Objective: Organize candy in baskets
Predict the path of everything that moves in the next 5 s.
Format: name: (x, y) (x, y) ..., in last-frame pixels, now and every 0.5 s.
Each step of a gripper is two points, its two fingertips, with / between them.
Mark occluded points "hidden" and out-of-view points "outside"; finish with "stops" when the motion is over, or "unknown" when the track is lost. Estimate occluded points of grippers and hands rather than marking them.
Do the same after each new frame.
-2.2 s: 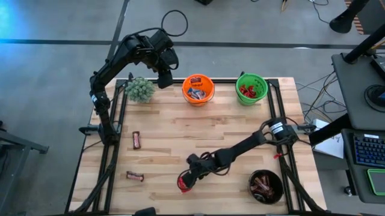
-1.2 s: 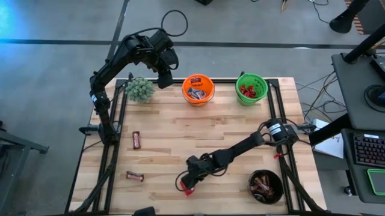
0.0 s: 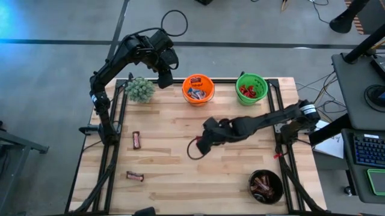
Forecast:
red candy packet: (201, 142) (217, 121) (233, 103) (248, 93) (251, 92) stops
robot's left gripper: (169, 70)/(171, 76) (169, 70)/(171, 76) (172, 66)/(175, 73) (174, 66)/(177, 72) (173, 72)/(175, 78) (172, 71)/(174, 78) (170, 71)/(175, 76) (165, 71)/(172, 75) (151, 87)/(158, 91) (135, 114)/(142, 115) (130, 125)/(137, 126)
robot's right gripper: (204, 138)/(204, 138) (220, 119)/(220, 119) (235, 99)/(235, 99) (251, 80)/(252, 80) (259, 78)/(260, 78) (256, 77)/(260, 75) (256, 77)/(259, 75) (256, 77)/(259, 75) (256, 78)/(259, 75) (256, 78)/(260, 75) (259, 82)/(263, 79)

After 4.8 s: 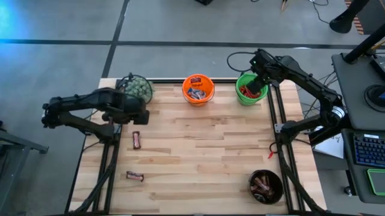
robot's left gripper: (130, 122)/(138, 122) (133, 132)/(141, 133) (132, 137)/(139, 138) (134, 139)/(142, 139) (135, 139)/(142, 137) (134, 140)/(141, 139) (133, 141)/(140, 142) (132, 140)/(138, 144) (135, 145)/(141, 148) (139, 147)/(140, 147) (152, 144)/(152, 144)
robot's right gripper: (259, 81)/(262, 79) (259, 82)/(263, 79) (260, 83)/(264, 80) (262, 84)/(265, 82) (262, 86)/(265, 83) (264, 85)/(267, 82) (262, 86)/(265, 84) (263, 87)/(267, 85) (263, 88)/(267, 85) (263, 89)/(266, 87) (251, 96)/(253, 93)

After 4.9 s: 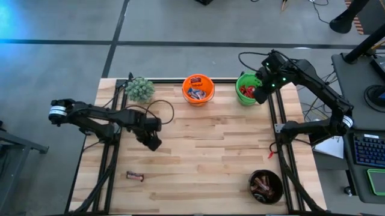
brown candy bar: hidden (166, 124) (174, 109) (182, 97) (189, 91) (188, 90) (186, 90) (187, 89) (188, 87) (189, 87) (194, 84)
robot's left gripper: (149, 145)/(149, 145) (166, 132)/(166, 132) (176, 116)/(176, 116) (182, 104)/(182, 104) (190, 96)/(190, 97) (190, 95)/(190, 95) (188, 96)/(188, 96) (189, 94)/(189, 94) (190, 93)/(190, 93) (190, 92)/(190, 94) (189, 87)/(190, 91)
robot's right gripper: (256, 94)/(258, 91) (240, 95)/(240, 93) (227, 97)/(227, 94) (211, 95)/(210, 93) (201, 93)/(200, 89) (193, 91)/(192, 86) (192, 88)/(192, 83) (189, 89)/(188, 84) (187, 91)/(186, 87) (187, 88)/(187, 87) (191, 83)/(191, 83)

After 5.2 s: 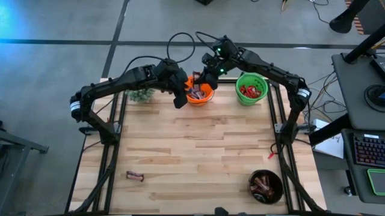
brown candy bar: (197, 82) (214, 92) (226, 109) (239, 127) (251, 147) (259, 170) (258, 183) (256, 185) (256, 188) stops
robot's left gripper: (188, 87)/(190, 92) (188, 88)/(189, 93) (188, 88)/(189, 93) (186, 89)/(188, 95) (184, 91)/(185, 97) (184, 92)/(185, 97) (182, 88)/(183, 93) (181, 88)/(182, 93) (175, 90)/(179, 98) (160, 102)/(166, 107) (158, 114)/(164, 120)
robot's right gripper: (194, 82)/(194, 81) (211, 91)/(211, 91) (230, 103)/(231, 103) (243, 120)/(243, 119) (250, 147)/(251, 146) (259, 173)/(260, 172) (266, 186)/(267, 185) (263, 189)/(268, 185) (258, 183)/(263, 178) (249, 143)/(254, 137) (255, 119)/(259, 112)

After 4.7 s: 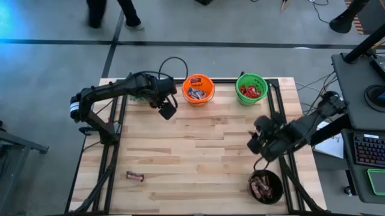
robot's left gripper: (160, 104)/(166, 110) (157, 125)/(162, 132) (148, 140)/(152, 148) (133, 151)/(134, 160) (134, 160)/(134, 167) (138, 169)/(138, 178) (136, 170)/(135, 179) (136, 170)/(134, 179) (132, 171)/(131, 178) (130, 177)/(130, 178) (140, 180)/(140, 180)
robot's right gripper: (249, 133)/(255, 127) (260, 115)/(264, 108) (264, 112)/(268, 105) (257, 113)/(262, 107) (248, 122)/(253, 116) (247, 123)/(252, 117) (247, 123)/(252, 118) (245, 125)/(250, 120) (245, 126)/(250, 121) (245, 126)/(250, 121) (239, 130)/(243, 124)

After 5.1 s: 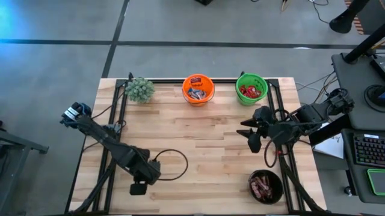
brown candy bar: hidden hidden (186, 127) (194, 118) (197, 118) (201, 119) (203, 120) (204, 120) (208, 119) (215, 122) (233, 142)
robot's left gripper: (144, 178)/(144, 178) (166, 156)/(166, 156) (187, 126)/(187, 126) (196, 118)/(196, 118) (200, 117)/(200, 117) (203, 120)/(203, 121) (206, 121)/(206, 121) (207, 121)/(207, 121) (208, 119)/(208, 121) (205, 116)/(206, 125) (201, 118)/(202, 126)
robot's right gripper: (237, 131)/(241, 124) (235, 131)/(238, 124) (232, 131)/(233, 124) (222, 124)/(225, 114) (206, 129)/(208, 117) (202, 124)/(204, 113) (202, 124)/(204, 114) (202, 121)/(203, 116) (204, 118)/(204, 117) (213, 119)/(213, 118) (230, 139)/(230, 138)

